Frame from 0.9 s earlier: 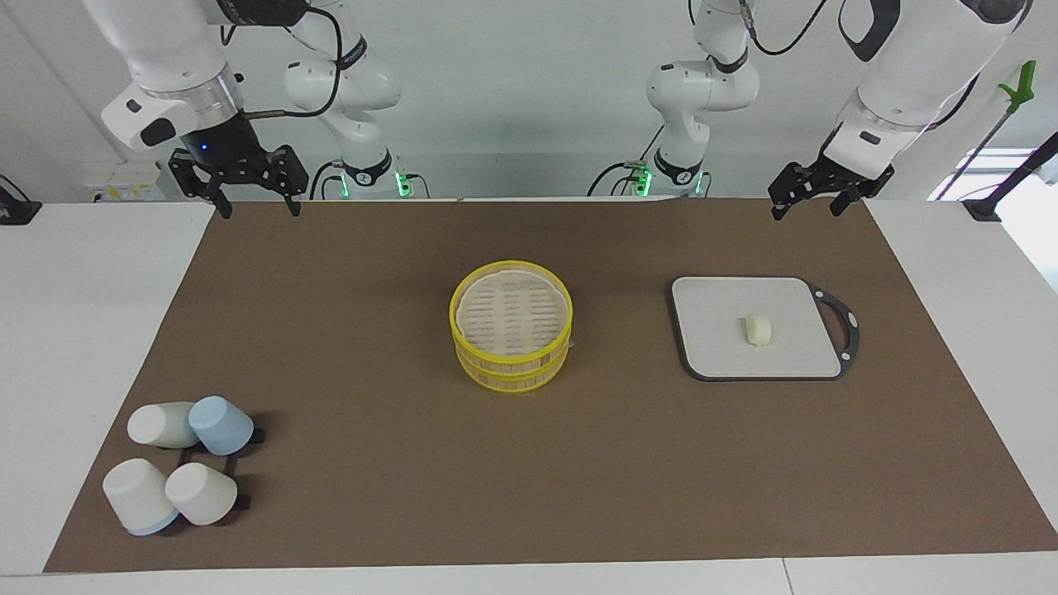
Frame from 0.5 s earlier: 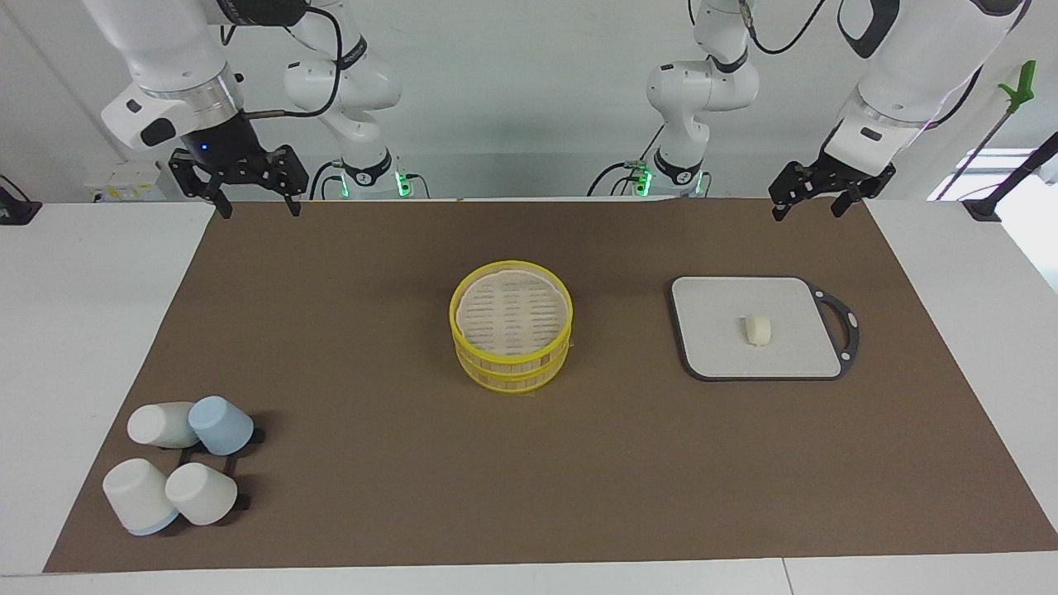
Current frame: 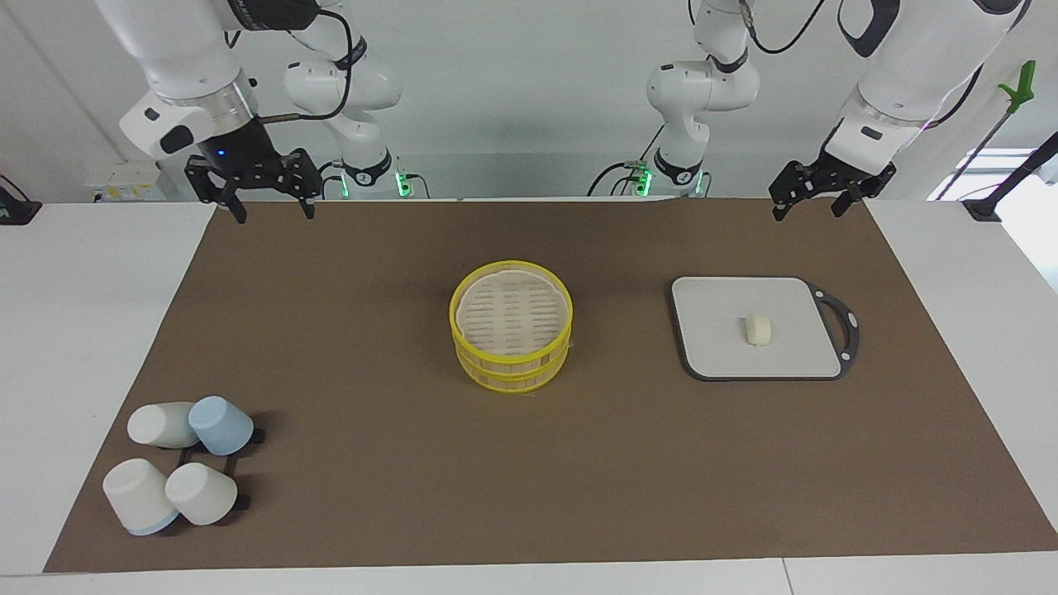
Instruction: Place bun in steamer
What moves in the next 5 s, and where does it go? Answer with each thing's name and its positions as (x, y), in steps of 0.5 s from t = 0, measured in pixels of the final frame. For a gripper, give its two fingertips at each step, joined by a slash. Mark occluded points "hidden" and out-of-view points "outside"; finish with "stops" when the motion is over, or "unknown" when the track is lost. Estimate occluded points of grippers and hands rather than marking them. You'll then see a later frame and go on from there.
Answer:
yellow-rimmed steamer lid: (511, 316) (511, 316) (511, 316) (511, 316) (511, 315) (511, 314) (383, 305) (291, 328) (286, 331) (310, 333) (369, 323)
small white bun: (757, 331) (757, 331) (757, 331) (757, 331) (763, 329) (770, 324) (693, 283) (555, 300) (527, 326) stops
robot's left gripper: (783, 216)/(837, 211) (774, 262)/(823, 259) (736, 313)/(778, 313) (735, 326)/(763, 327) (746, 326)/(764, 327) (753, 304)/(773, 304) (661, 279)/(680, 275) (530, 304)/(548, 300) (513, 331)/(531, 327) (519, 328)/(561, 317) (665, 288)/(710, 275)
robot's right gripper: (330, 237)/(390, 233) (521, 277)/(576, 277) (541, 317)/(588, 316) (543, 312)/(577, 311) (556, 310)/(573, 310) (558, 306)/(562, 306) (441, 292)/(447, 292) (362, 312)/(368, 311) (355, 313)/(361, 312) (359, 311)/(364, 310) (453, 301)/(458, 301)

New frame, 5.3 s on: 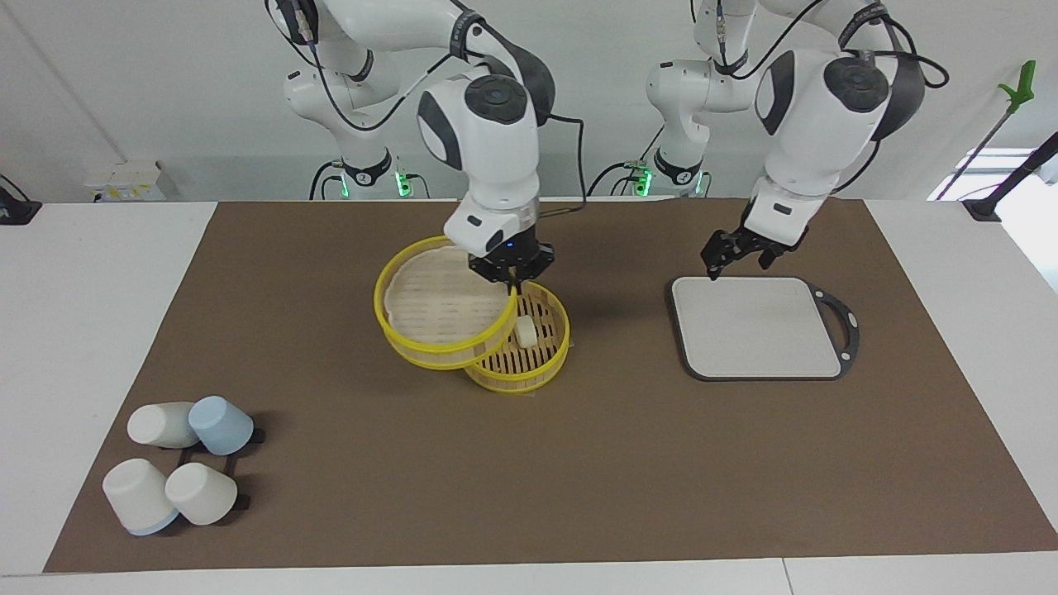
yellow-rimmed steamer lid: (446, 304) (502, 318) (508, 316) stops
robot's left gripper: (741, 266)/(790, 257) (773, 234)/(823, 230) (764, 221)/(815, 218) (769, 218)/(820, 214) (770, 220)/(822, 216) stops
robot's right gripper: (551, 297)/(556, 297) (566, 320)/(570, 320) (564, 315)/(569, 315) (567, 316)/(571, 316) (562, 320)/(580, 319) (533, 316)/(582, 316) (348, 240)/(408, 245) (259, 204)/(322, 204) (253, 212)/(316, 212) (243, 212)/(306, 213) (226, 212)/(289, 214)

